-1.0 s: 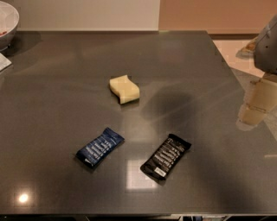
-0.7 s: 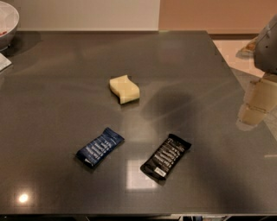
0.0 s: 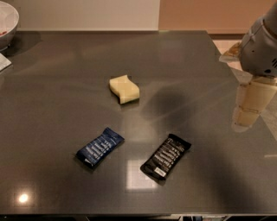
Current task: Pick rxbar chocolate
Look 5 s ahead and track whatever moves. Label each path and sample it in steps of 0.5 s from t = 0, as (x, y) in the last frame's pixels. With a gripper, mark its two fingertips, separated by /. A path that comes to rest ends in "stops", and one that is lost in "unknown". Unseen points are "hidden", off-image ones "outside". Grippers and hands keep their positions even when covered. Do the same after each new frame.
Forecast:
black chocolate rxbar: (166, 157) (166, 157) (166, 157) (166, 157) (166, 157) (166, 157) (165, 158) (165, 160) (166, 161) (169, 153) (173, 146)
robot gripper: (220, 59)/(238, 130) (200, 69)/(231, 138) (182, 80)/(224, 148) (170, 94)/(219, 158) (162, 107)/(215, 167) (155, 119)/(210, 175) (157, 130)/(200, 173) (163, 141)/(187, 167) (164, 144)/(183, 164) (168, 136)/(185, 155) (172, 129)/(187, 146)

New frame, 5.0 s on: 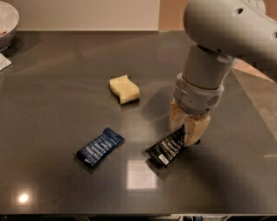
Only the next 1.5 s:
black chocolate rxbar: (173, 146) (174, 130) (173, 114) (172, 104)
robot gripper: (172, 129)/(187, 146) (174, 113)/(188, 130) (174, 98)/(188, 114) (174, 88)/(187, 104)

